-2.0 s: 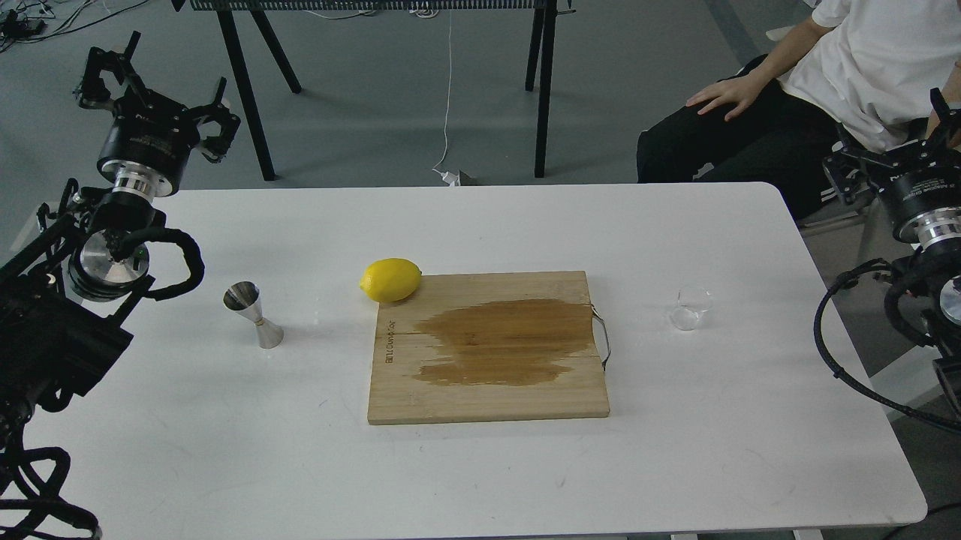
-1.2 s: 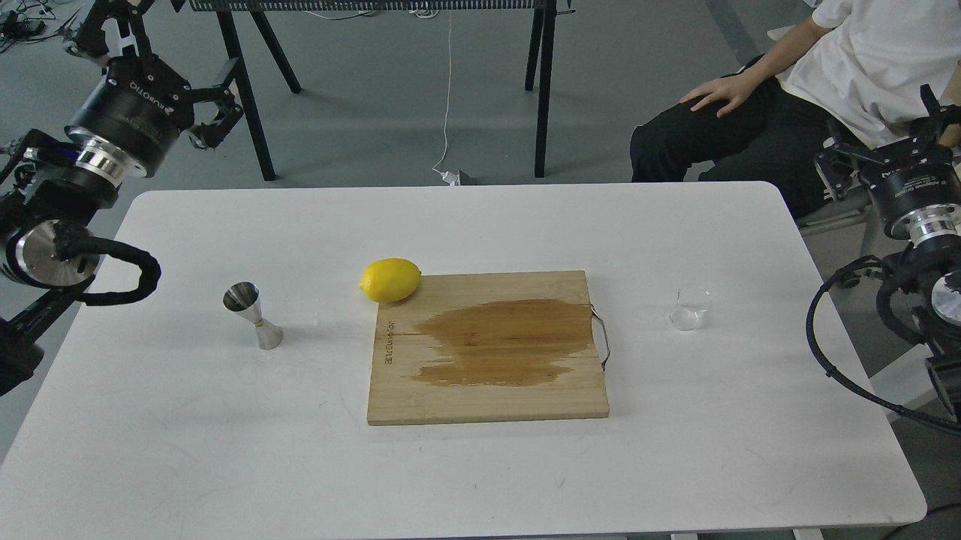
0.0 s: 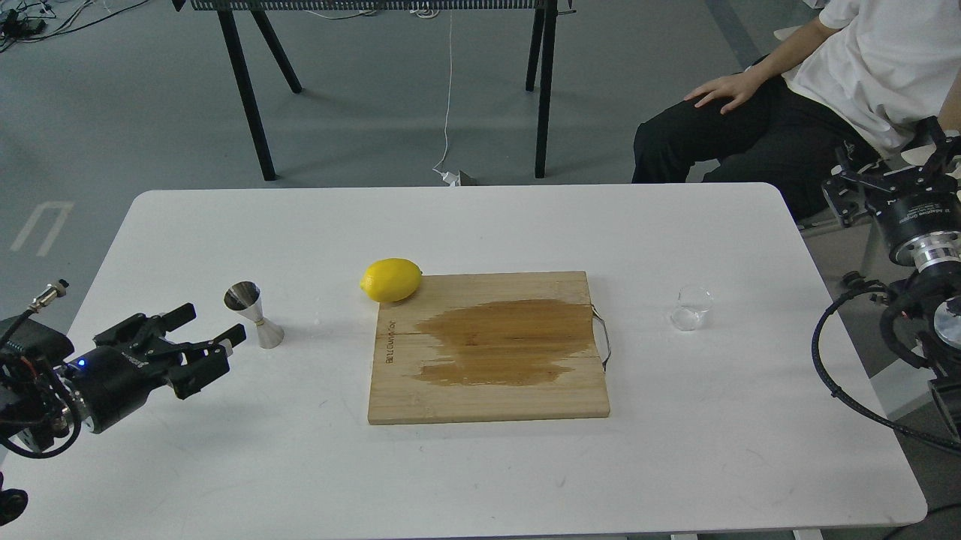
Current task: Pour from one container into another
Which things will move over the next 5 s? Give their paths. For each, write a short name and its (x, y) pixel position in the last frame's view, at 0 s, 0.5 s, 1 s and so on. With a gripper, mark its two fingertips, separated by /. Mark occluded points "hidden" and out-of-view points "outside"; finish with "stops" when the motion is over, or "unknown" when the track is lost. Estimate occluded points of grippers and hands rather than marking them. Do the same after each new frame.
steel jigger: (254, 315) (254, 315) (254, 315) (252, 314) (278, 257) (327, 170) (480, 244) (504, 314) (503, 316) (496, 316) (494, 315)
robot's left gripper: (247, 338)/(202, 317) (262, 347)/(219, 332) (280, 335)/(241, 324) (270, 313)/(253, 308) (249, 301)/(245, 300) (361, 173)/(357, 169) (491, 258)/(488, 254) (512, 327)/(508, 321) (511, 326)/(503, 315) (514, 331)/(499, 308) (512, 346)/(489, 308)
robot's right gripper: (934, 120)/(848, 146) (937, 126)/(852, 153) (934, 126)/(849, 153) (934, 125)/(848, 151) (935, 125)/(849, 151) (949, 129)/(862, 156) (952, 138)/(865, 164) stops

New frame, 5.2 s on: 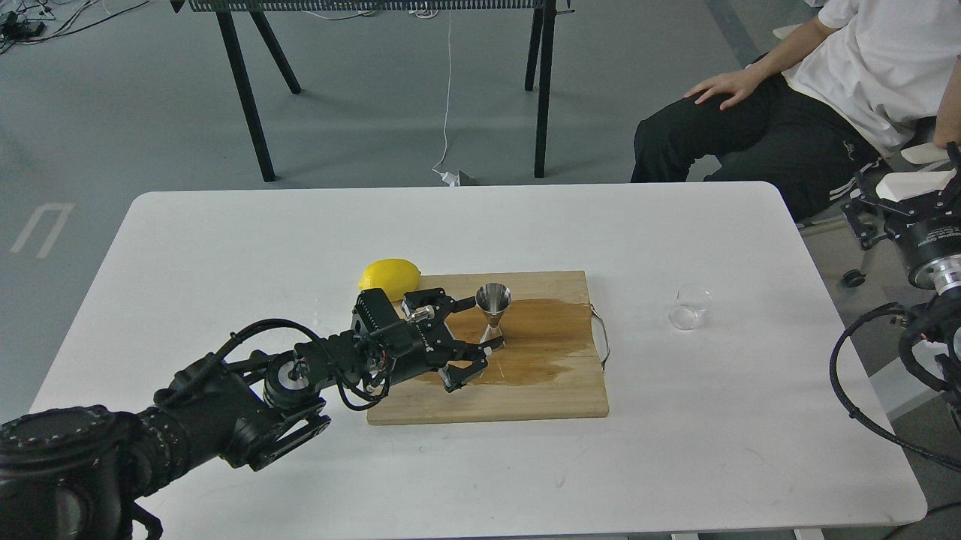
small clear glass cup: (689, 309) (689, 309) (689, 309) (689, 309) (689, 309) (689, 309) (689, 309) (689, 309) (685, 304) (678, 295) (664, 278)
robot's left gripper: (498, 344)/(476, 306) (398, 370)/(380, 330) (271, 146)/(251, 175) (215, 89)/(254, 145) (105, 113)/(180, 150) (112, 116)/(187, 151) (105, 114)/(181, 150) (105, 115)/(181, 150) (103, 117)/(179, 152) (100, 116)/(177, 151) (86, 113)/(165, 148)
robot's right gripper: (954, 145)/(867, 170) outside/(899, 164) outside/(902, 209) (935, 249)/(858, 260) (876, 281)/(806, 298) (792, 295)/(731, 308) (738, 307)/(684, 322) (724, 310)/(671, 323) (709, 300)/(668, 309) (694, 300)/(674, 305) (674, 257)/(656, 264)

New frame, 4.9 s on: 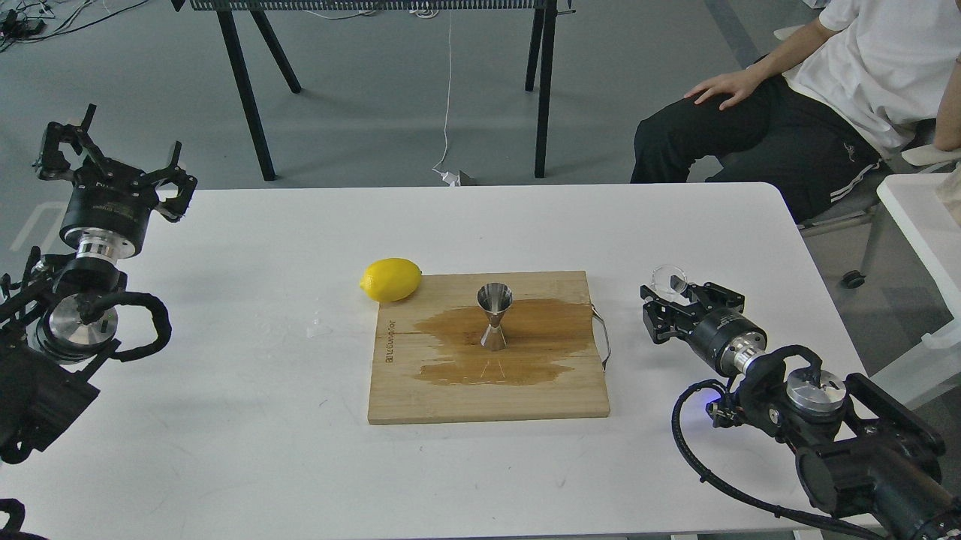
small clear glass cup: (671, 288) (629, 228) (535, 234) (521, 242) (512, 248) (502, 255) (495, 253) (494, 251) (494, 252) (494, 256) (527, 251)
robot's left gripper: (93, 114)/(171, 148) (81, 112)/(160, 146) (76, 112)/(156, 146) (74, 120)/(154, 154) (74, 121)/(153, 155) (75, 123)/(154, 157) stops
robot's right gripper: (671, 273)/(653, 279) (625, 212)/(608, 228) (536, 216)/(525, 236) (507, 229)/(503, 251) (505, 228)/(505, 249) (507, 225)/(510, 244) (490, 223)/(496, 241) (492, 226)/(499, 242) (481, 227)/(490, 240) (484, 240)/(495, 250) (500, 235)/(509, 248)

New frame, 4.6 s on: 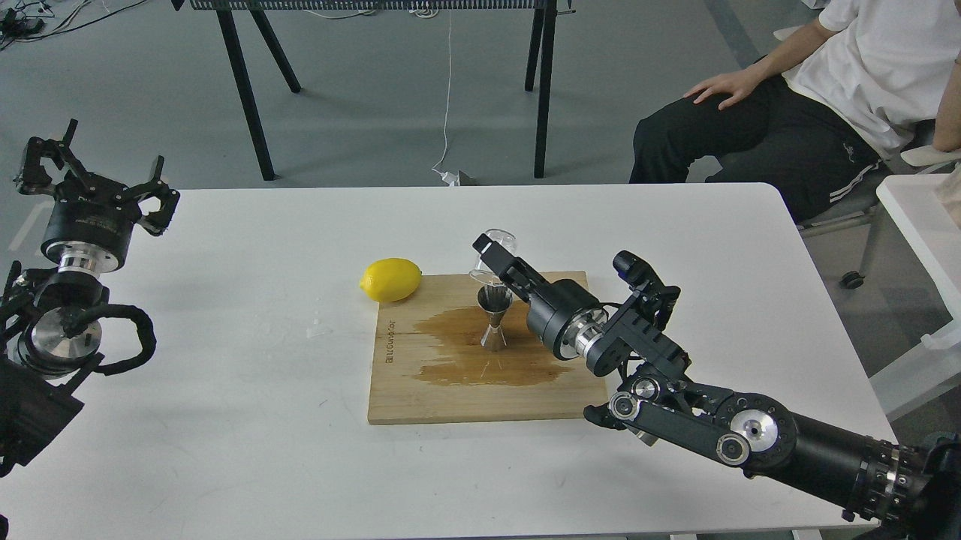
small clear glass cup: (494, 256) (541, 249) (602, 243) (646, 278) (688, 311) (694, 319) (703, 325) (705, 326) (707, 326) (713, 328) (718, 328)
robot's right gripper: (483, 239)/(495, 249) (519, 224)/(525, 240) (609, 216)/(601, 237) (676, 272)/(659, 284) (687, 304)/(668, 311) (706, 314)/(681, 321) (717, 317)/(678, 328) (709, 316)/(685, 322) (726, 321)/(678, 334) (729, 321)/(679, 334) (735, 321)/(694, 329)

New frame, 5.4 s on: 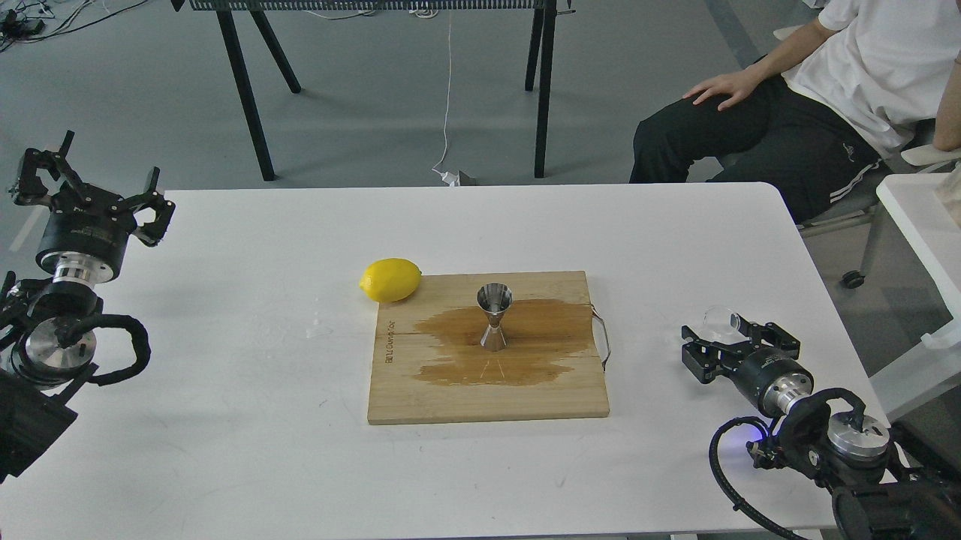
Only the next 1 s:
robot's right gripper: (738, 317)/(688, 329) (745, 280)/(691, 295) (817, 135)/(749, 161)

